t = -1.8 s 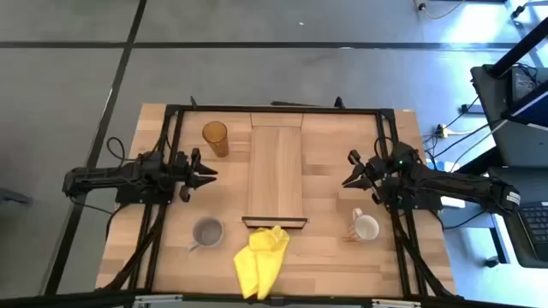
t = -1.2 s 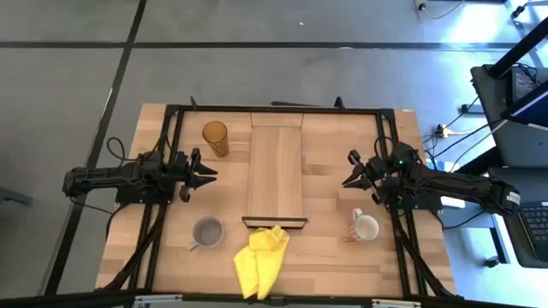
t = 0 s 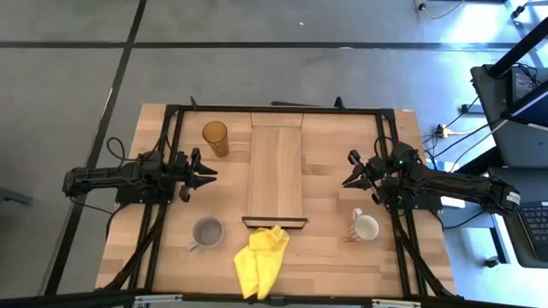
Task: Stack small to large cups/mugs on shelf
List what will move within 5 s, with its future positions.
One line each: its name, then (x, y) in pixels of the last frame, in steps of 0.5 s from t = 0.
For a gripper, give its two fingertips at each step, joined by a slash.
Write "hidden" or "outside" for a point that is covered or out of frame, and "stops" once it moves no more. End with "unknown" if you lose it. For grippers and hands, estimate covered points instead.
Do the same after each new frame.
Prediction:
robot's right gripper: (344, 186)/(343, 185) (378, 153)/(376, 151) (417, 130)/(416, 127) (388, 142)/(387, 138) (384, 87)/(386, 85) (427, 66)/(427, 64) (348, 55)/(348, 52) (352, 99)/(353, 98) (374, 149)/(375, 147) (386, 199)/(388, 197) (378, 210)/(379, 208)

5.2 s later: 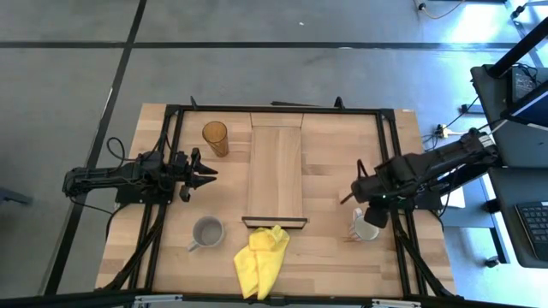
white patterned mug: (364, 226) (364, 226) (364, 226) (364, 227) (361, 223) (344, 203) (314, 173) (301, 173) (288, 174) (282, 168) (283, 163)
robot's right gripper: (375, 210)/(376, 208) (369, 214)/(373, 204) (366, 220)/(371, 211) (367, 221)/(371, 214) (367, 216)/(368, 215) (353, 199)/(354, 198) (318, 162)/(318, 162) (293, 153)/(294, 153) (288, 163)/(288, 162) (279, 159)/(279, 157) (279, 156)/(279, 155)

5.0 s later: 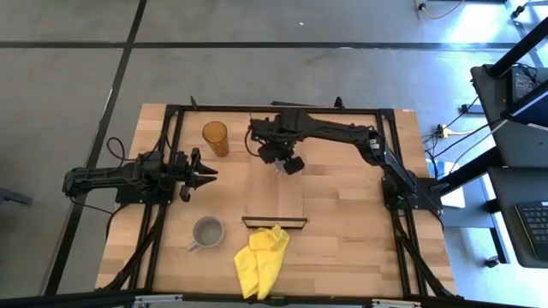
robot's right gripper: (279, 156)/(279, 155) (276, 164)/(275, 163) (274, 162)/(272, 157) (270, 164)/(266, 154) (265, 151)/(265, 150) (271, 151)/(271, 151) (265, 159)/(265, 159) (263, 166)/(263, 166) (230, 163)/(230, 162) (225, 154)/(223, 145) (250, 142)/(252, 134)

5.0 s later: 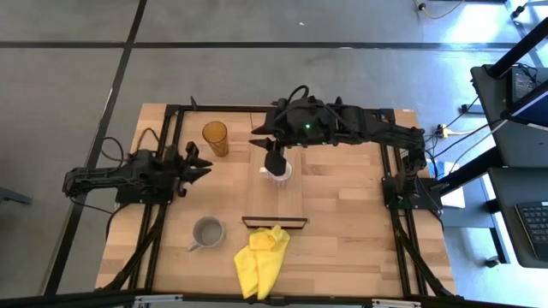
robot's left gripper: (213, 164)/(212, 169) (186, 143)/(183, 147) (184, 154)/(183, 159) (185, 170)/(182, 173) (163, 237)/(158, 239) (157, 197)/(156, 200) (179, 203)/(179, 205) (202, 189)/(202, 192) (197, 198)/(196, 201) (203, 216)/(202, 218) (203, 218)/(204, 226)
robot's right gripper: (250, 142)/(252, 134) (251, 130)/(254, 122) (253, 126)/(256, 118) (256, 120)/(259, 113) (254, 115)/(257, 108) (254, 115)/(257, 108) (259, 120)/(263, 113) (261, 115)/(265, 108) (267, 118)/(270, 111) stops

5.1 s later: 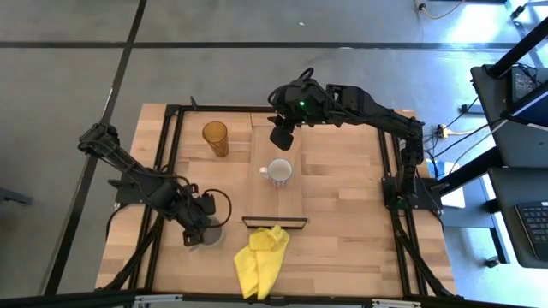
grey mug: (206, 234) (206, 232) (205, 231) (203, 232) (202, 232) (201, 231) (199, 232) (198, 233) (204, 219) (224, 192) (246, 185)
robot's left gripper: (203, 216)/(204, 224) (203, 218)/(205, 226) (204, 218)/(205, 225) (208, 218)/(208, 222) (199, 217)/(200, 222) (199, 212)/(200, 219) (200, 213)/(200, 221) (199, 217)/(199, 221) (205, 211)/(205, 211) (224, 170)/(225, 171) (250, 173)/(250, 174)
robot's right gripper: (268, 119)/(271, 112) (269, 120)/(272, 112) (269, 119)/(272, 112) (269, 119)/(272, 112) (277, 104)/(280, 97) (279, 97)/(283, 91) (280, 97)/(283, 90) (280, 96)/(284, 90) (283, 97)/(287, 90) (291, 97)/(295, 92) (294, 100)/(298, 94)

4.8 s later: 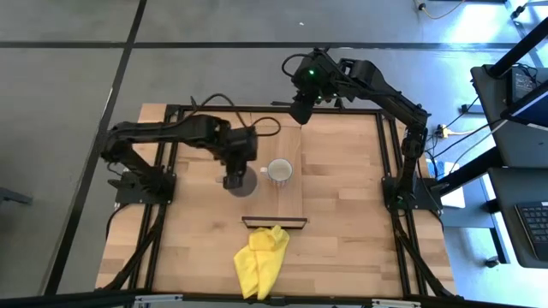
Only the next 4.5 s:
grey mug: (241, 181) (254, 190) (265, 196) (272, 199) (277, 200) stops
robot's left gripper: (244, 168)/(244, 168) (263, 179)/(263, 179) (271, 182)/(271, 183) (279, 183)/(279, 184) (277, 187)/(277, 187) stops
robot's right gripper: (294, 99)/(297, 93) (295, 97)/(299, 91) (295, 88)/(299, 82) (290, 81)/(295, 76) stops

